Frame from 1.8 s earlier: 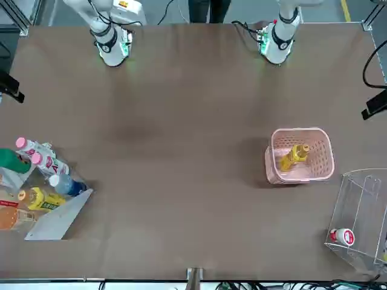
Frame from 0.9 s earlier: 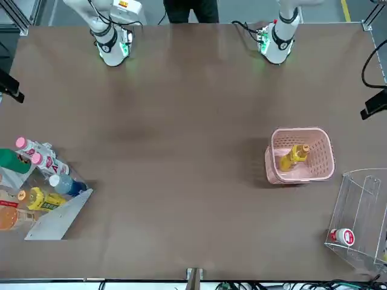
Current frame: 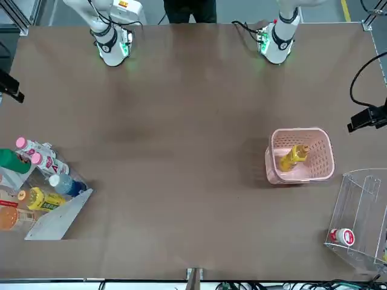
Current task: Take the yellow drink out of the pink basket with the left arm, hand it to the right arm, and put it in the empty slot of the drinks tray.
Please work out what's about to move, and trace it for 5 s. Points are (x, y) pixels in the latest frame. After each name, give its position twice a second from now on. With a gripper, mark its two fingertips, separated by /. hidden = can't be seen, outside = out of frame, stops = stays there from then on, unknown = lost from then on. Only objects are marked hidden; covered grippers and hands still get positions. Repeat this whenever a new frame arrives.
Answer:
right gripper: (349, 132)/(348, 125) (338, 151)/(336, 144) (327, 162)/(326, 155) (316, 169)/(314, 162) (308, 169)/(307, 163) (305, 169)/(303, 163) (301, 166)/(299, 160) (298, 164)/(296, 157) (295, 161)/(294, 155) (295, 158)/(293, 152) (297, 156)/(294, 149)

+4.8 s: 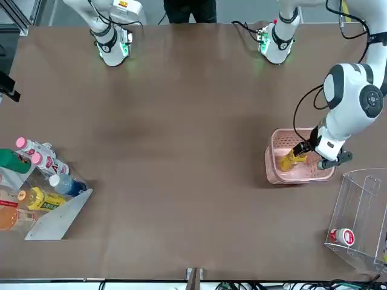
yellow drink bottle: (294, 156) (294, 156) (294, 156) (294, 156) (294, 156) (296, 159) (297, 161) (299, 164) (305, 158) (309, 151) (308, 146)
right gripper: (296, 156)/(294, 150) (298, 155)/(295, 149) (299, 154)/(296, 147) (300, 153)/(298, 147) (302, 152)/(299, 147) (304, 154)/(301, 148) (307, 156)/(303, 150) (309, 158)/(305, 152) (316, 151)/(312, 145) (322, 142)/(318, 137) (321, 135)/(317, 130)

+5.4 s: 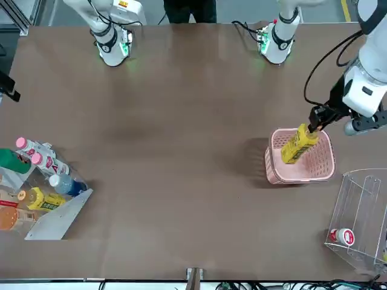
yellow drink bottle: (300, 144) (283, 144) (265, 145) (245, 141) (226, 140) (209, 143) (199, 148) (194, 154) stops
right gripper: (313, 132)/(308, 128) (296, 134)/(290, 129) (275, 135)/(270, 131) (252, 132)/(246, 128) (229, 131)/(223, 127) (211, 135)/(205, 131) (200, 140)/(194, 137) (196, 147)/(190, 144) (196, 150)/(188, 145) (208, 149)/(201, 144) (224, 148)/(217, 143)

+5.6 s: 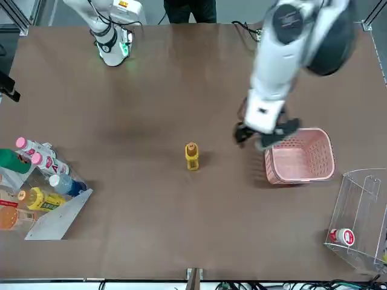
left gripper: (18, 102)/(20, 95) (18, 102)/(20, 95) (11, 100)/(13, 93) (22, 95)/(25, 89) (38, 91)/(41, 85) (77, 100)/(81, 94) (121, 111)/(128, 106) (165, 123)/(174, 118) (178, 132)/(187, 127) (182, 140)/(192, 134) (186, 148)/(196, 142)
right gripper: (243, 146)/(237, 141) (320, 132)/(316, 126) (329, 134)/(326, 127) (330, 133)/(327, 127) (329, 132)/(327, 125) (334, 129)/(332, 122) (341, 126)/(339, 119) (348, 123)/(346, 116) (351, 121)/(348, 114) (352, 119)/(350, 111) (354, 116)/(352, 109)

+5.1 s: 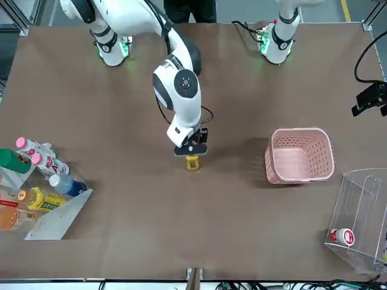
yellow drink bottle: (192, 156) (192, 156) (192, 156) (192, 156) (192, 156) (190, 158) (172, 147) (125, 139) (73, 138) (45, 134) (25, 130)
left gripper: (187, 149)/(197, 144) (187, 150)/(197, 144) (187, 150)/(197, 145) (188, 150)/(196, 145) (188, 150)/(196, 146) (185, 150)/(192, 147) (166, 138)/(173, 134) (113, 131)/(119, 126) (57, 133)/(62, 127) (28, 130)/(31, 123) (8, 126)/(12, 120)

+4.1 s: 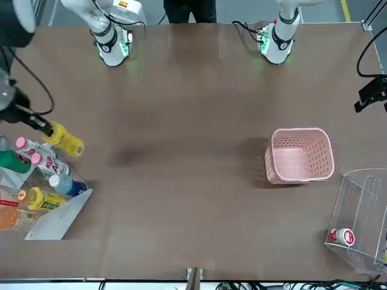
yellow drink bottle: (62, 138) (41, 133) (21, 130) (11, 145) (4, 161) (5, 167) (7, 172) (10, 176) (14, 179) (20, 181) (25, 181)
left gripper: (47, 134)/(51, 127) (23, 129)/(27, 122) outside outside outside outside outside outside outside outside (7, 181)/(9, 173)

